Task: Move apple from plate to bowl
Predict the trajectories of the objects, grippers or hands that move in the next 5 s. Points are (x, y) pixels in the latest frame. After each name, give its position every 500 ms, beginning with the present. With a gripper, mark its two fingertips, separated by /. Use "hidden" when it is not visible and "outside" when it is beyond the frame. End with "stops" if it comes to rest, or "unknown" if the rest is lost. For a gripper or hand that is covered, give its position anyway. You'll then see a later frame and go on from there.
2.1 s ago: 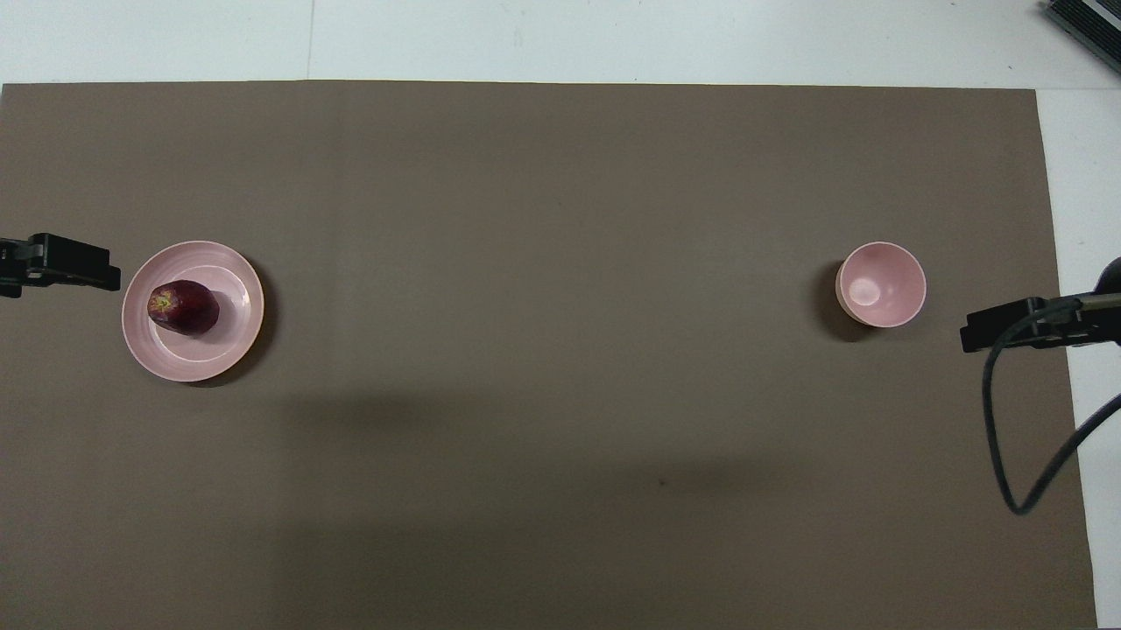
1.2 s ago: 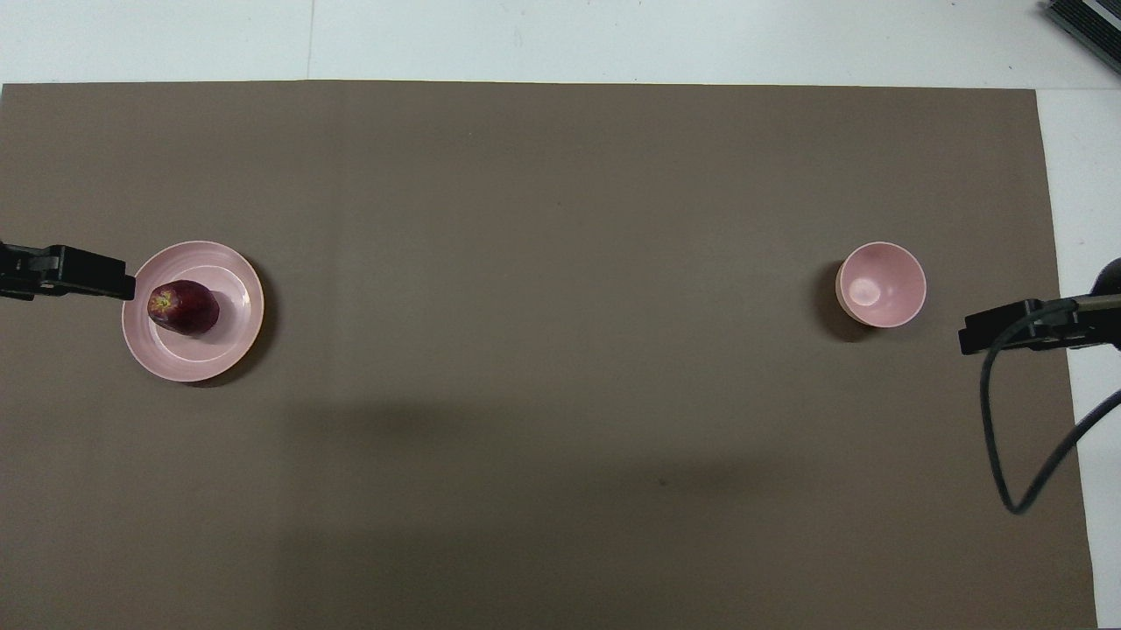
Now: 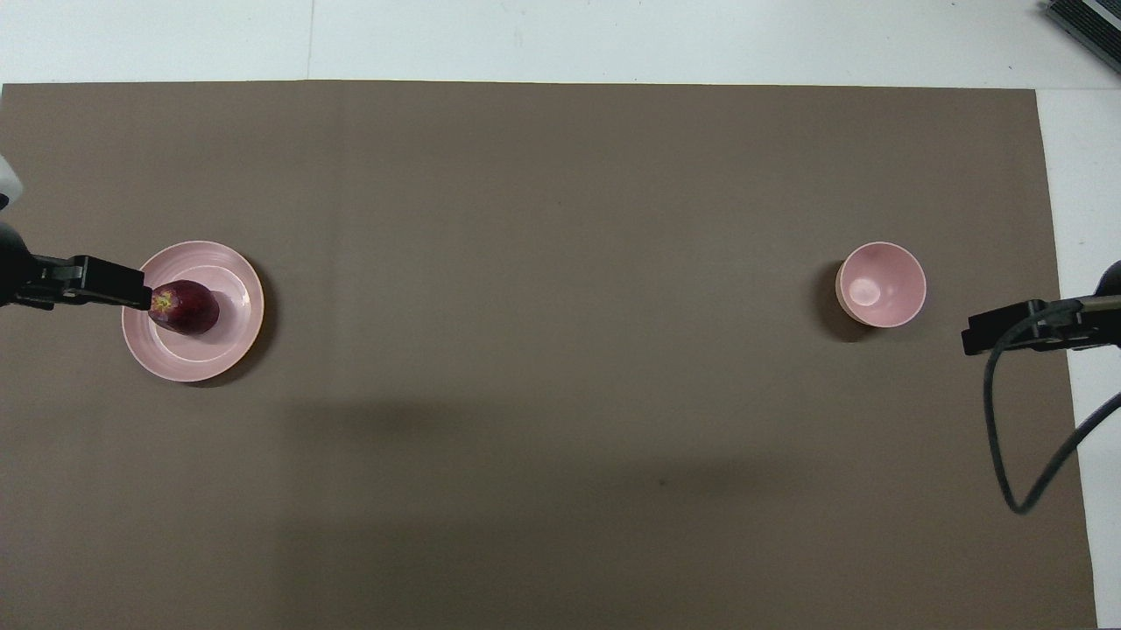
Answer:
dark red apple: (182, 306) (182, 306) (182, 306) (182, 306) (182, 306) (182, 306) (182, 306) (183, 307) (184, 309) (185, 310) (258, 302)
robot's left gripper: (139, 303)/(48, 303) (150, 298)/(61, 298) (235, 263)/(159, 261) (281, 265)/(216, 262) (240, 268)/(176, 256) (203, 290)/(141, 275) (213, 308)/(152, 292) (210, 318)/(151, 301) (205, 322)/(155, 307) (199, 310)/(151, 301) (263, 288)/(213, 302)
robot's right gripper: (1076, 338)/(974, 342) (1106, 331)/(1001, 333) (1056, 342)/(961, 344) (1018, 343)/(929, 344) (967, 337)/(885, 338) (913, 349)/(833, 345) (880, 365)/(803, 360) (847, 379)/(768, 370) (813, 396)/(738, 383) (774, 398)/(707, 361) (719, 375)/(663, 321)

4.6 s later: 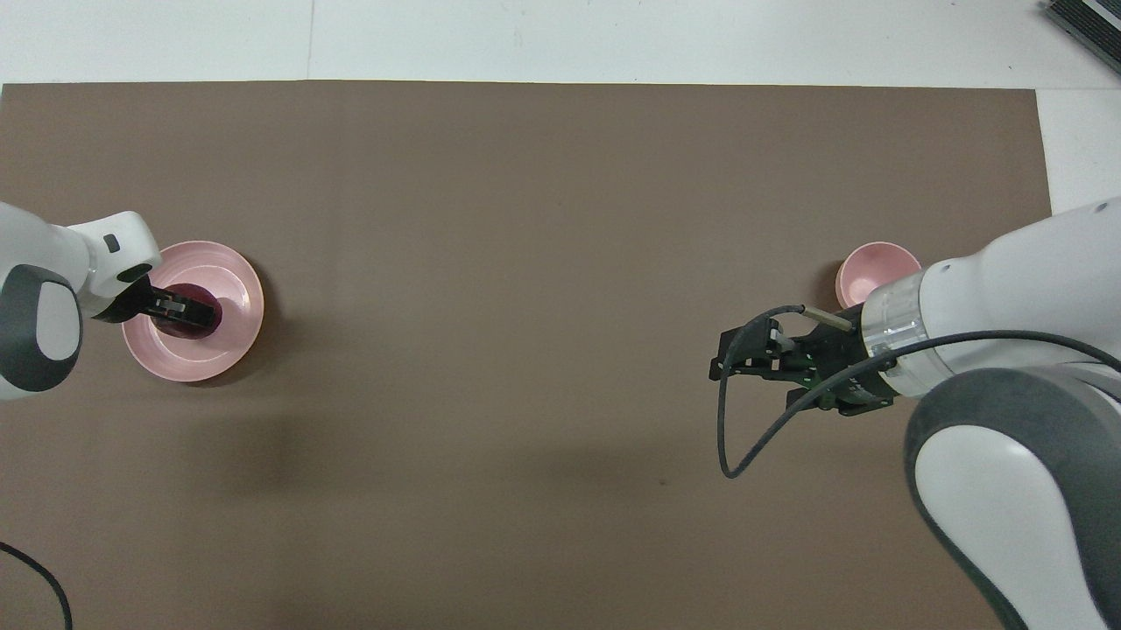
dark red apple: (186, 310) (276, 300) (385, 280) (464, 265) (484, 272) (543, 317) (594, 345) (603, 340) stops
robot's left gripper: (199, 304)/(150, 296) (288, 285)/(240, 307) (389, 255)/(363, 312) (470, 227)/(463, 292) (486, 239)/(485, 310) (561, 297)/(564, 373) (593, 308)/(598, 385) (599, 297)/(609, 373) (602, 297)/(613, 373) (601, 296)/(612, 372) (595, 279)/(612, 379)
robot's right gripper: (766, 395)/(701, 354) (706, 362)/(654, 306) (666, 343)/(621, 303) (627, 339)/(587, 302) (607, 334)/(572, 303) (604, 322)/(577, 288) (604, 320)/(578, 286) (606, 320)/(579, 291) (608, 320)/(581, 291) (599, 318)/(578, 295) (594, 321)/(574, 299)

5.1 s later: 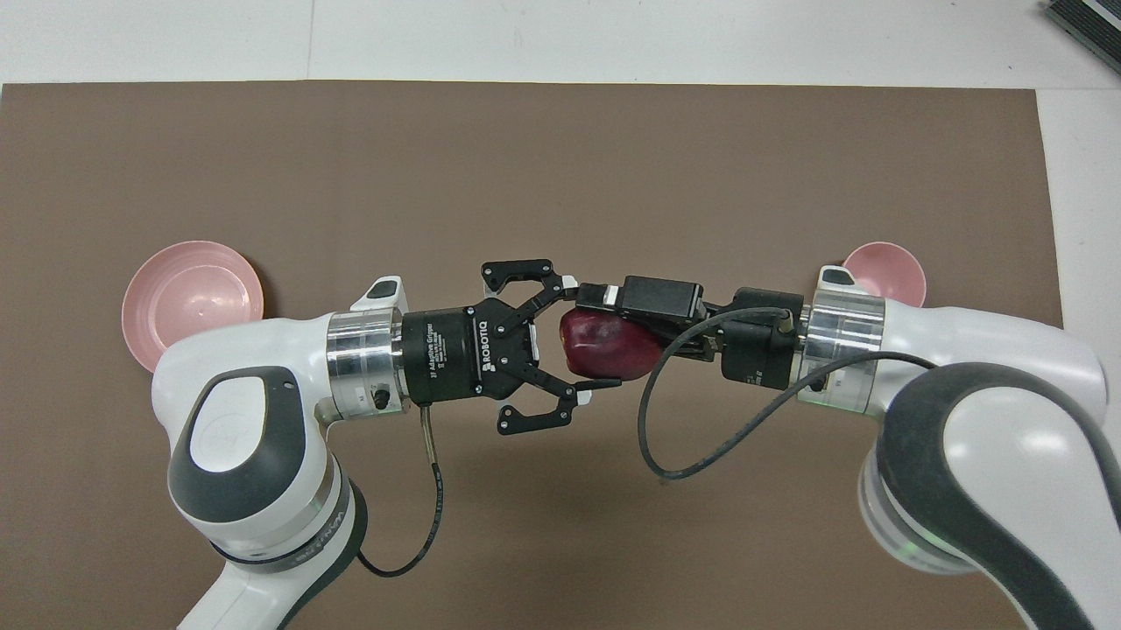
dark red apple: (611, 341) (621, 350) (699, 347) (825, 307) (884, 290) (922, 269) (913, 270) (886, 280) stops
robot's left gripper: (595, 279)/(612, 379) (535, 272)/(542, 366) (435, 262)/(418, 345) (346, 230)/(299, 291) (256, 220)/(182, 250) (138, 247)/(48, 261) (126, 275)/(34, 286) (131, 303)/(38, 306) (119, 304)/(21, 304) (101, 303)/(2, 306) (101, 303)/(2, 306)
robot's right gripper: (593, 321)/(573, 299) (629, 329)/(606, 312) (712, 322)/(689, 307) (826, 285)/(797, 271) (906, 263)/(865, 258) (942, 219)/(896, 229) (913, 239)/(870, 249) (904, 255)/(862, 266) (896, 265)/(855, 274) (905, 264)/(844, 277) (949, 254)/(878, 257)

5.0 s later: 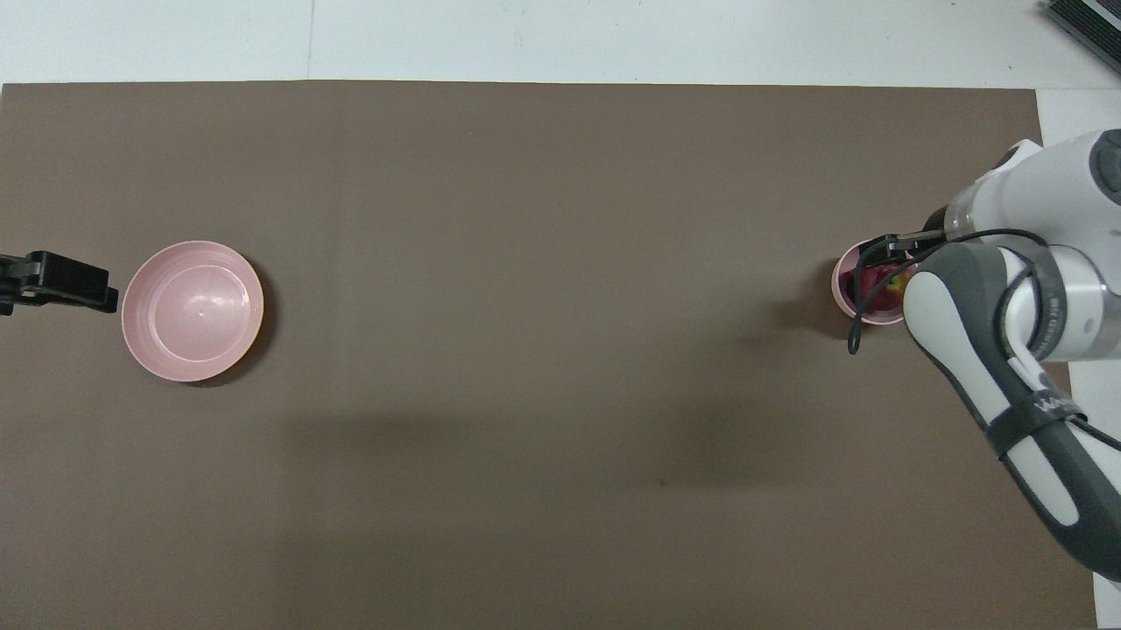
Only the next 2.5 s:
robot's right gripper: (946, 254)/(875, 258) (1022, 285)/(936, 279) (1081, 332)/(983, 325) (1037, 342)/(940, 338) (1119, 352)/(1017, 349) outside/(1025, 342)

